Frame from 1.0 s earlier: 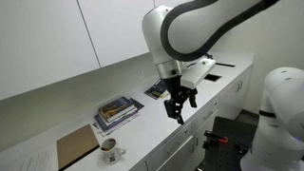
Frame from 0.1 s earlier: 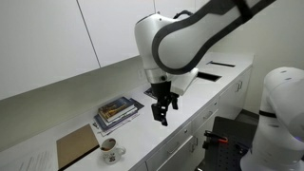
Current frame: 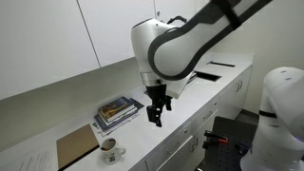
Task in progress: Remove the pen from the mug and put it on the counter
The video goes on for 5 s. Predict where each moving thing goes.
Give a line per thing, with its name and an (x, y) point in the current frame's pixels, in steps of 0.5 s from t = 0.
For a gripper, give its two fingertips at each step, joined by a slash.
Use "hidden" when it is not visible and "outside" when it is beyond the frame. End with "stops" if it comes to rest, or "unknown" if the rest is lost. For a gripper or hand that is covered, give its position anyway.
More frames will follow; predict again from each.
gripper: (168, 110)/(159, 125) (138, 120)/(134, 135) (130, 123)/(128, 138) (130, 123)/(128, 139) (116, 134)/(117, 145) (108, 138)/(109, 147) (106, 141)/(106, 149) (107, 144)/(108, 150) (106, 144)/(107, 149) (107, 140)/(108, 146) (107, 145)/(108, 149)

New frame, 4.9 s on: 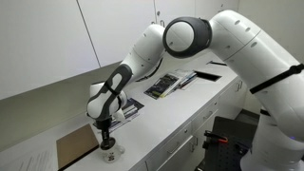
orange and black pen: (107, 150) (107, 150) (107, 150) (105, 147) (103, 138) (106, 131) (127, 129) (143, 127) hidden hidden hidden
gripper: (107, 143)/(108, 148) (108, 146)/(108, 149) (106, 147)/(107, 149) (101, 145)/(101, 147) (90, 136)/(90, 137) (103, 129)/(104, 130) (128, 127)/(129, 128) (142, 128)/(144, 128) (140, 126)/(142, 126) (142, 129)/(143, 129) (137, 129)/(144, 130)

